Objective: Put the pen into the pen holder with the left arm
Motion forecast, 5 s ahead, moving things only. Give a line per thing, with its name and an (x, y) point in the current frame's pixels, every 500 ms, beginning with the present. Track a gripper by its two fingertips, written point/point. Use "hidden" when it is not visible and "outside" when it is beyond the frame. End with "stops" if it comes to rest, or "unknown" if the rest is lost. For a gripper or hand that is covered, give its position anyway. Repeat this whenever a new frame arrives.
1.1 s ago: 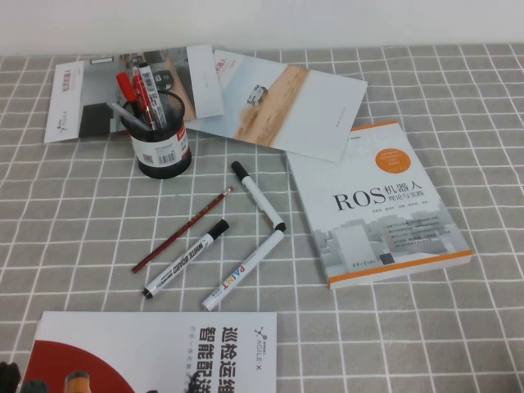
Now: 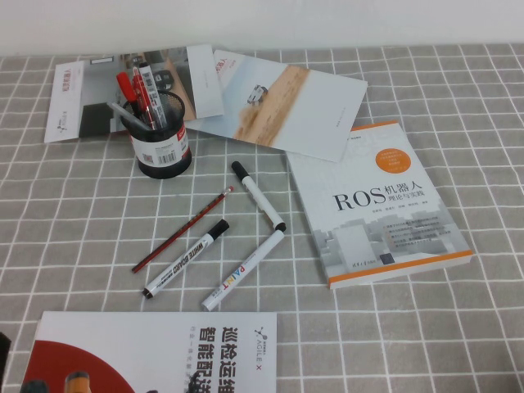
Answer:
red pencil with eraser: (183, 229) (183, 229) (183, 229) (183, 229) (183, 229) (183, 229) (183, 229) (183, 229) (183, 229) (181, 230) (174, 220)
robot's left gripper: outside outside (10, 306)/(10, 306) (73, 276)/(73, 276) (120, 238)/(120, 238) (156, 256)/(156, 256) (158, 223)/(174, 235) (163, 227)/(178, 240) (162, 233)/(176, 246) (168, 239)/(170, 242) (160, 242)/(162, 243)

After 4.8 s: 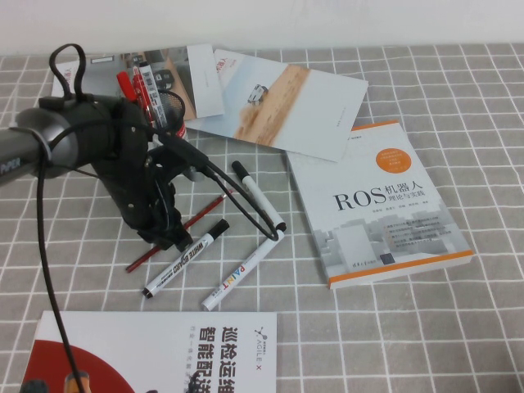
red pencil with eraser: (180, 230) (165, 204) (206, 162) (165, 104) (125, 46) (150, 51) (156, 66) (169, 93) (162, 97) stops
robot's left gripper: (165, 243)/(166, 244) (153, 215)/(154, 216) (186, 178)/(188, 180) (172, 119)/(174, 120) (130, 64)/(132, 64) (155, 66)/(157, 66) (159, 81)/(161, 81) (153, 89)/(169, 90) (132, 66)/(146, 66) (38, 116)/(39, 116) outside

